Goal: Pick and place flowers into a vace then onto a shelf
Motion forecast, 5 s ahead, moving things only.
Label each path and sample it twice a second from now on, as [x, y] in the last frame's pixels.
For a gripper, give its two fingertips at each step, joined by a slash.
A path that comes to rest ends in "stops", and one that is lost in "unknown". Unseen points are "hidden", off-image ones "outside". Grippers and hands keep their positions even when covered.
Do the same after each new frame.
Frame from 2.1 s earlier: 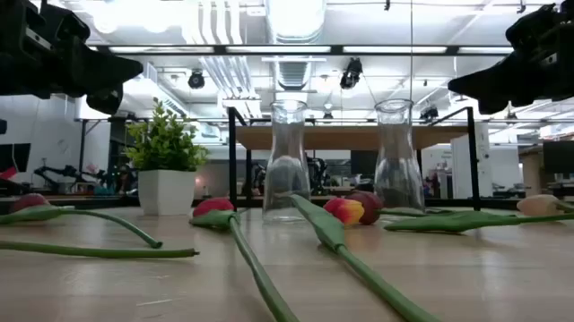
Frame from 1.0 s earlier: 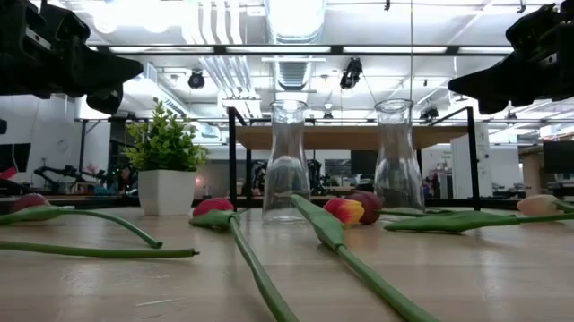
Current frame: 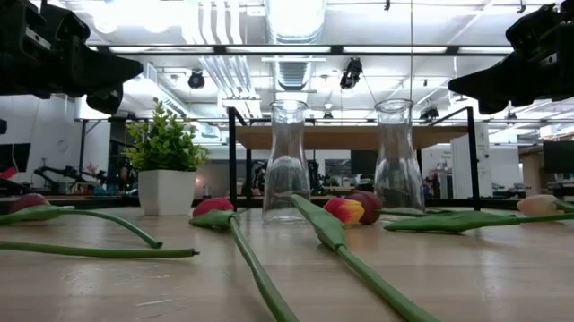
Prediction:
robot's right gripper: [449, 86]/[449, 86] [449, 86]/[449, 86] [449, 86]/[449, 86] [449, 80]/[449, 80] [445, 42]/[444, 44] [423, 58]/[423, 72] [466, 101]/[474, 111] [550, 146]/[565, 151] outside outside outside

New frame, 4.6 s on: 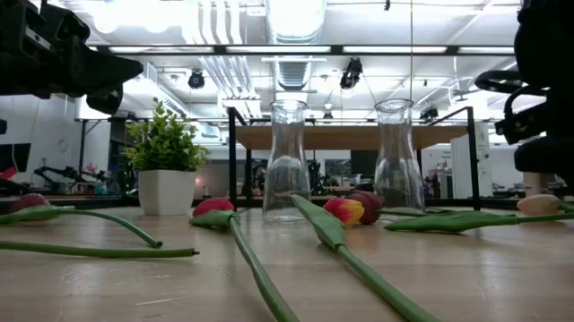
peach tulip: [551, 206] [547, 195] [543, 183] [463, 70] [429, 27] [398, 30] [388, 42] [385, 52] [379, 62] [372, 73] [366, 82]
robot's right gripper: outside outside [568, 193]/[568, 193] [434, 56]/[434, 56] outside outside outside outside outside/[379, 7] outside [448, 12]/[440, 42]

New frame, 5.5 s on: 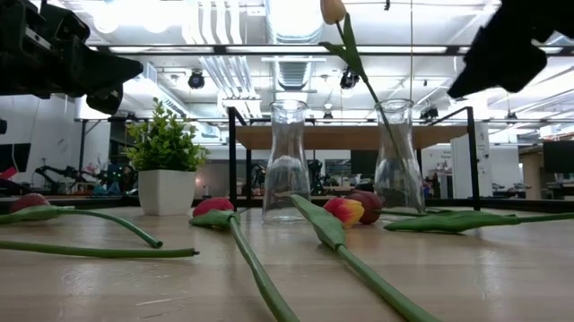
dark burgundy tulip: [456, 217] [456, 218] [456, 218] [454, 185] [438, 101] [415, 57] [395, 21] [388, 47] [381, 72] [374, 90] [370, 91]
red and yellow tulip: [346, 249] [346, 249] [346, 249] [344, 251] [337, 257] stops
robot's right gripper: [471, 67]/[456, 95] [481, 191]/[466, 189] [467, 245]/[458, 231] [498, 231]/[497, 231] [450, 95]/[450, 95] outside outside outside [359, 5]/[359, 6] [361, 4]/[368, 17] outside

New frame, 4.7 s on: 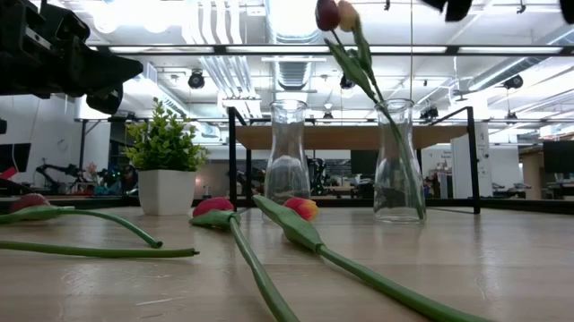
red and yellow tulip: [337, 257] [337, 257] [337, 257] [337, 257] [337, 257] [354, 257] [373, 235] [411, 63] [448, 16] [432, 8] [384, 12]
clear glass vase: [287, 162] [287, 162] [287, 162] [287, 162] [287, 162] [287, 162] [271, 164] [266, 165] stops
robot's right gripper: outside outside [340, 15]/[353, 49] [260, 138]/[302, 153] [262, 189]/[309, 199] [286, 234]/[320, 236] [329, 243]/[330, 243] [335, 31]/[335, 31] outside outside outside

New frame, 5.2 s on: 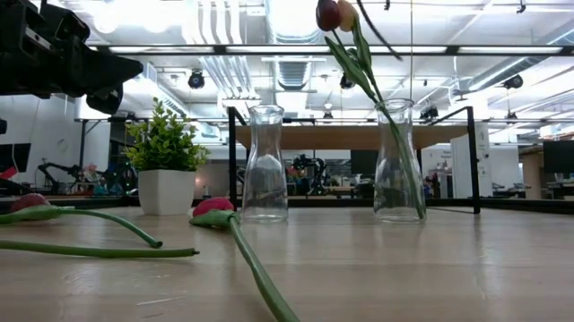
red and yellow tulip: [365, 13] [367, 31] [364, 55] [371, 70] [378, 86] [382, 98] [383, 106] stops
robot's left gripper: [135, 69]/[135, 68] [135, 69]/[135, 68] [135, 69]/[135, 68] [135, 69]/[135, 68] [135, 69]/[135, 68] [135, 69]/[135, 68] [135, 69]/[135, 68] [135, 69]/[135, 68] [139, 71]/[136, 68] [139, 21]/outside [171, 37]/[170, 12]
robot's right gripper: outside outside outside [349, 19]/[349, 19] [354, 38]/[357, 45] [407, 8]/[395, 31] [475, 10]/[445, 35] [519, 2]/[482, 25] [496, 47]/[469, 60] [493, 42]/[467, 55] [479, 51]/[460, 63]

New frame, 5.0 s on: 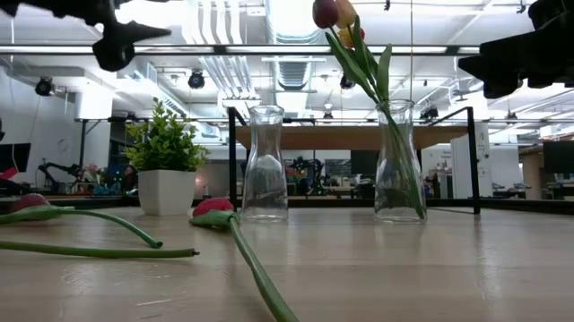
bright pink tulip: [241, 244] [241, 244] [241, 244] [241, 244] [236, 244] [211, 240] [176, 169] [166, 78] [184, 25] [247, 27] [278, 27]
clear glass vase: [265, 165] [265, 165] [265, 165] [265, 165] [265, 165] [265, 165] [284, 164] [302, 164] stops
robot's left gripper: [171, 37]/[170, 12] [187, 59]/[200, 40] [187, 79]/[208, 66] [208, 136]/[239, 126] [221, 183]/[254, 176] [220, 222]/[244, 222] [222, 195]/[223, 195] [228, 50]/[228, 50] outside outside outside
robot's right gripper: [479, 51]/[460, 63] [479, 51]/[460, 63] [471, 55]/[456, 65] [469, 52]/[455, 63] [469, 52]/[455, 63] [468, 53]/[455, 62] [468, 53]/[455, 62] [467, 54]/[454, 64] [466, 55]/[454, 64] [460, 60]/[451, 69] [460, 61]/[451, 69]

